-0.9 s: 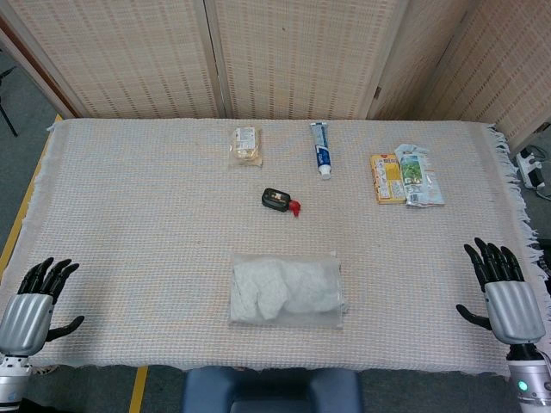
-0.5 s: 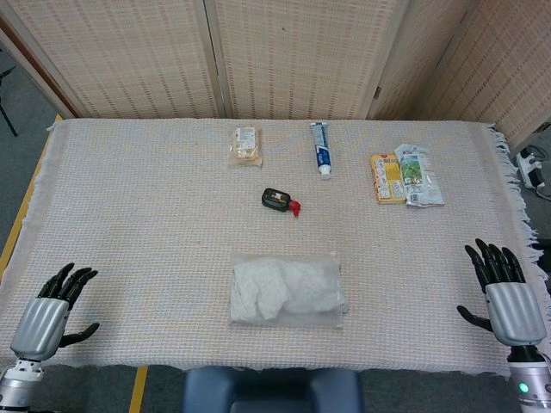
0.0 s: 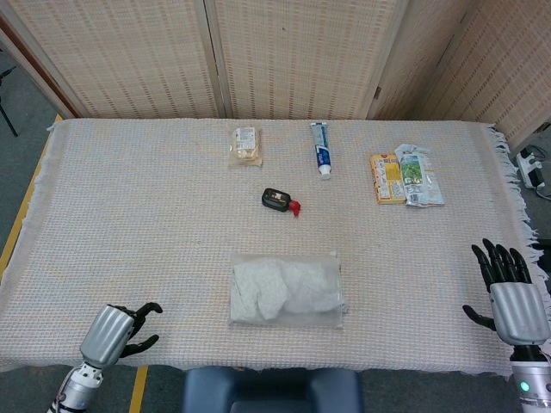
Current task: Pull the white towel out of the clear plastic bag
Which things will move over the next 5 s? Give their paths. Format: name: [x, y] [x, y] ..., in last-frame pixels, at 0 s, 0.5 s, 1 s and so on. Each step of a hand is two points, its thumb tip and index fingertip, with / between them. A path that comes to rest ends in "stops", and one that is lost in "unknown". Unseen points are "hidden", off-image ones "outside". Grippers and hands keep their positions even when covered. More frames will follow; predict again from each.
left hand: [158, 336]/[161, 311] [200, 341]/[204, 324] [220, 332]/[224, 318] [231, 326]/[235, 312] [236, 323]/[239, 315] [238, 322]/[239, 318] [237, 322]/[239, 317] [237, 320]/[238, 315] [237, 316]/[238, 312] [235, 314]/[237, 310] [231, 309]/[232, 304]
right hand: [464, 306]/[473, 245] [463, 305]/[472, 244] [462, 304]/[471, 244] [463, 302]/[472, 242] [464, 301]/[472, 241] [444, 303]/[445, 251] [397, 305]/[395, 275] [356, 306]/[356, 294] [345, 306]/[345, 292] [342, 310]/[342, 291] [344, 305]/[345, 293]

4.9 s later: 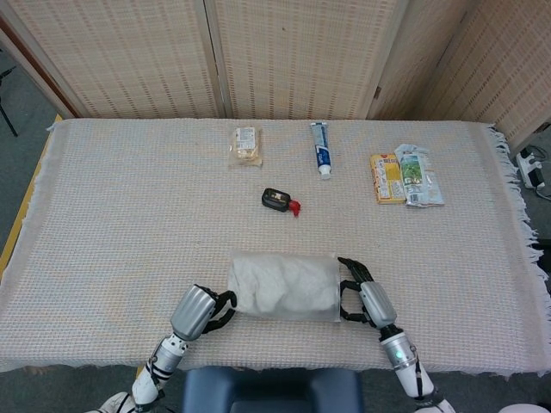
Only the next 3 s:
clear plastic bag: [284, 286] [280, 286] [256, 274] [221, 262] [221, 258] stops
white towel: [284, 285] [285, 285] [300, 283] [349, 283] [354, 283] [359, 283] [359, 283]
left hand: [232, 311]/[234, 306] [224, 300]/[226, 296] [194, 280]/[194, 275] [158, 262]/[158, 258] [162, 283]/[162, 250] [155, 303]/[154, 248] [112, 318]/[108, 263]
right hand: [341, 307]/[341, 293] [358, 296]/[360, 291] [399, 280]/[401, 275] [449, 261]/[453, 256] [448, 277]/[454, 243] [448, 294]/[454, 236] [450, 309]/[453, 250]

